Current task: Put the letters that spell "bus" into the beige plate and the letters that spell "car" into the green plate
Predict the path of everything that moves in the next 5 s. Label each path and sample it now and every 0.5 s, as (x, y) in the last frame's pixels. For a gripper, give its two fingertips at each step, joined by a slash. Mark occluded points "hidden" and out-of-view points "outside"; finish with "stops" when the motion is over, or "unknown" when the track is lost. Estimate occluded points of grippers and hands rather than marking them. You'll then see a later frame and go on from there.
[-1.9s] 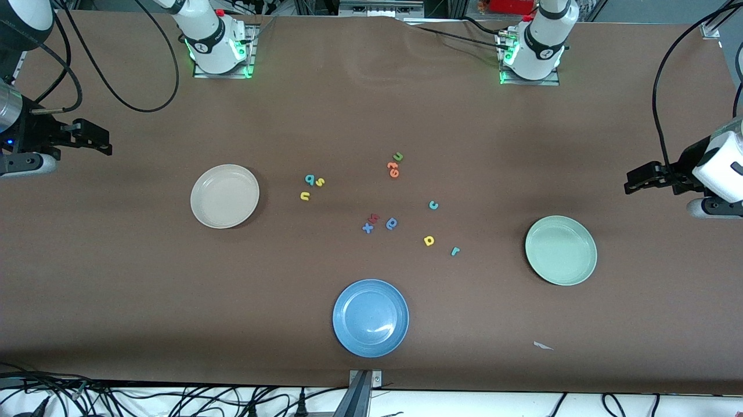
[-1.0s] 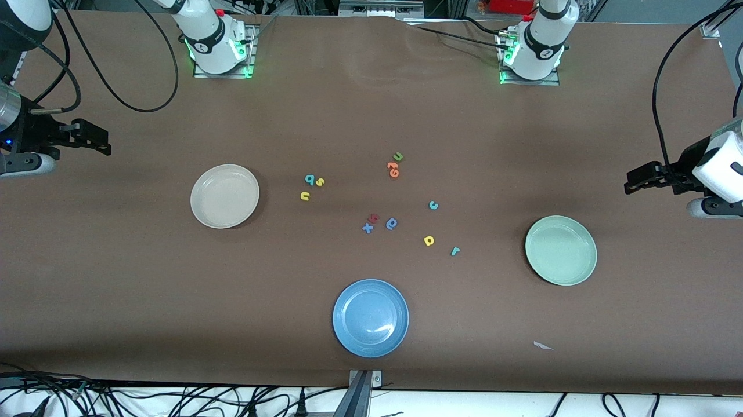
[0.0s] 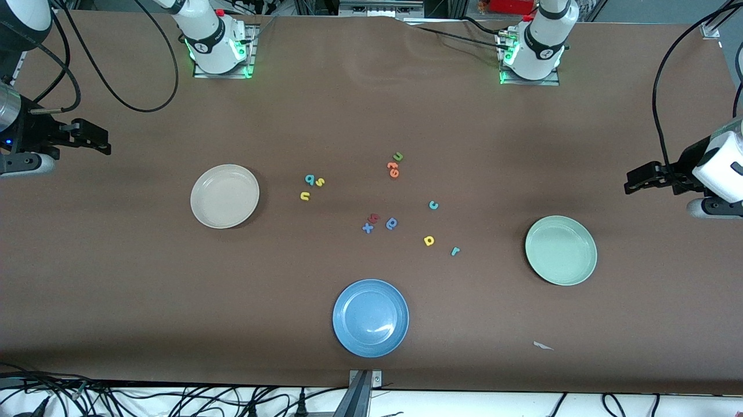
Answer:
robot's left gripper: (626, 190)/(671, 190) (625, 190)/(669, 191) (575, 217)/(613, 220) (475, 242)/(508, 245) (430, 245)/(461, 239) (418, 249)/(445, 237) (418, 248)/(439, 238) (421, 247)/(436, 239) (425, 246)/(433, 241) (447, 245)/(456, 242) (521, 248)/(531, 249)
robot's right gripper: (62, 155)/(108, 151) (62, 155)/(108, 151) (62, 155)/(108, 151) (64, 155)/(110, 151) (66, 156)/(112, 151) (77, 163)/(121, 159) (89, 171)/(131, 166) (110, 171)/(149, 165) (168, 180)/(205, 175) (237, 185)/(271, 182) (255, 191)/(286, 189)

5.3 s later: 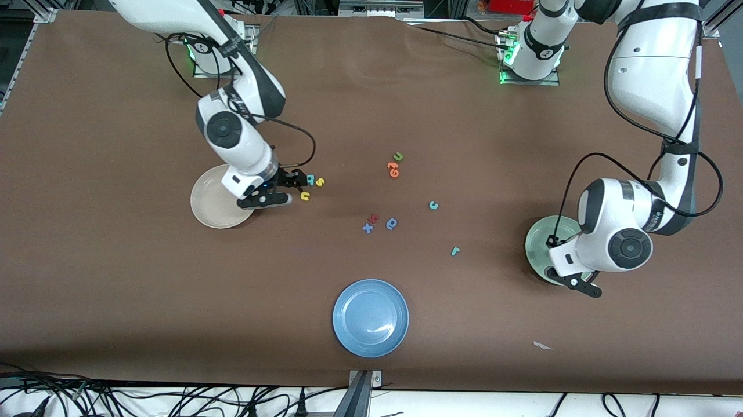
robot's left gripper: (556, 249)/(568, 253) (501, 251)/(531, 254) (446, 256)/(474, 248) (443, 256)/(466, 248) (446, 255)/(462, 248) (448, 254)/(460, 250) (449, 254)/(458, 250) (449, 253)/(458, 250) (458, 254)/(467, 250) (506, 251)/(516, 250) (557, 249)/(568, 253)
robot's right gripper: (269, 192)/(299, 189) (294, 194)/(323, 192) (293, 197)/(321, 196) (294, 200)/(319, 198) (297, 200)/(317, 199) (299, 199)/(315, 198) (300, 196)/(311, 196) (290, 197)/(301, 196) (275, 197)/(288, 195) (283, 197)/(303, 195) (291, 199)/(310, 197)

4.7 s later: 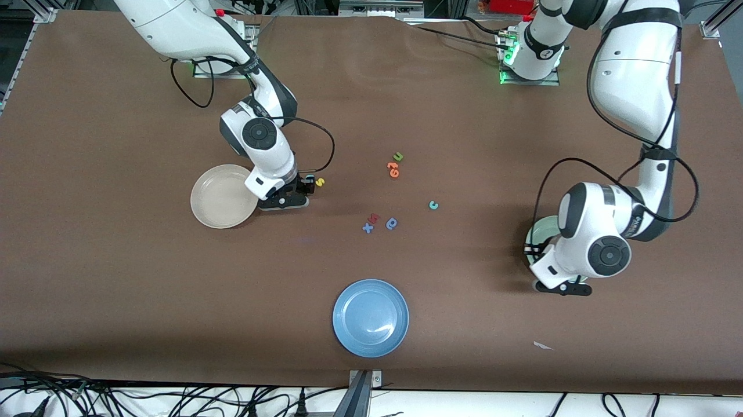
robot's left gripper: (535, 250)/(545, 251) (554, 246)/(574, 255) (504, 245)/(535, 248) (452, 232)/(483, 234) (431, 210)/(461, 212) (428, 205)/(457, 206) (422, 196)/(446, 197) (424, 200)/(444, 199) (424, 203)/(440, 203) stops
robot's right gripper: (286, 198)/(306, 196) (294, 200)/(312, 198) (296, 201)/(310, 199) (298, 201)/(307, 200) (283, 202)/(292, 200) (221, 205)/(231, 202) (219, 200)/(243, 194) (268, 189)/(291, 188) (294, 180)/(317, 180) stops

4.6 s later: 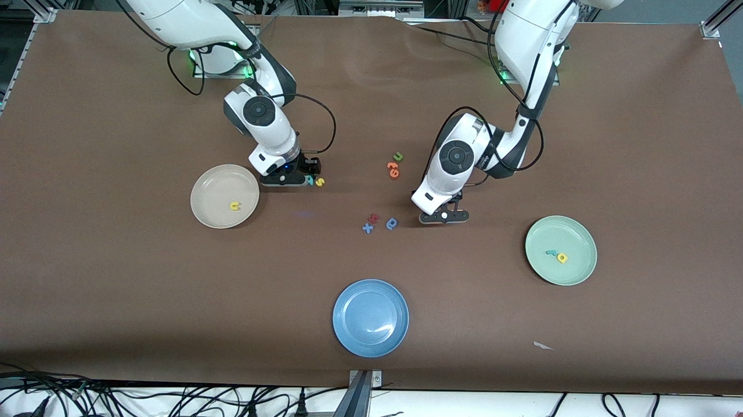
teal letter b: (310, 180) (310, 180) (310, 180) (310, 180) (309, 181) (303, 183) hidden hidden hidden (248, 192) (248, 192)
robot's left gripper: (426, 205)/(439, 204) (428, 205)/(437, 205) (438, 212)/(447, 212) (475, 226)/(485, 226) (536, 230)/(546, 231) (559, 224)/(570, 227) (562, 236)/(596, 245) (587, 240)/(625, 247) (624, 231)/(666, 236) (641, 200)/(687, 201) (648, 174)/(696, 175)
robot's right gripper: (292, 177)/(314, 177) (293, 178)/(314, 178) (298, 179)/(317, 177) (302, 180)/(315, 179) (305, 180)/(313, 179) (298, 182)/(307, 181) (253, 191)/(262, 189) (232, 193)/(248, 190) (255, 186)/(278, 185) (302, 179)/(324, 179) (309, 180)/(331, 181)

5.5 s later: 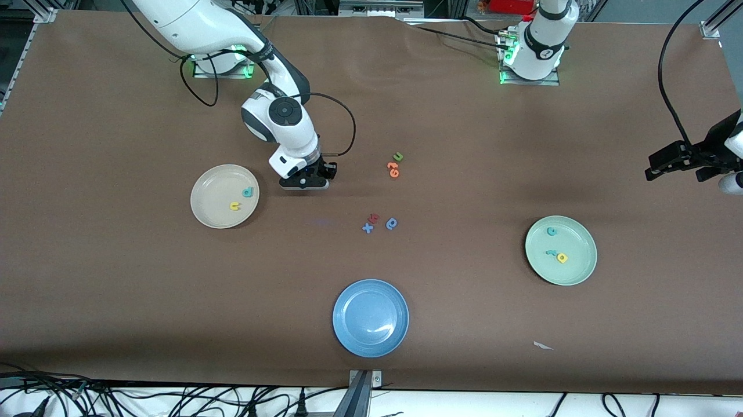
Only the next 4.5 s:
robot's right gripper: (312, 182)/(326, 182) (313, 183)/(325, 183) (315, 183)/(324, 183) (283, 193)/(292, 192) (231, 198)/(241, 196) (213, 196)/(242, 190) (199, 187)/(235, 184) (145, 178)/(186, 172) (91, 155)/(134, 149) (80, 149)/(124, 143)

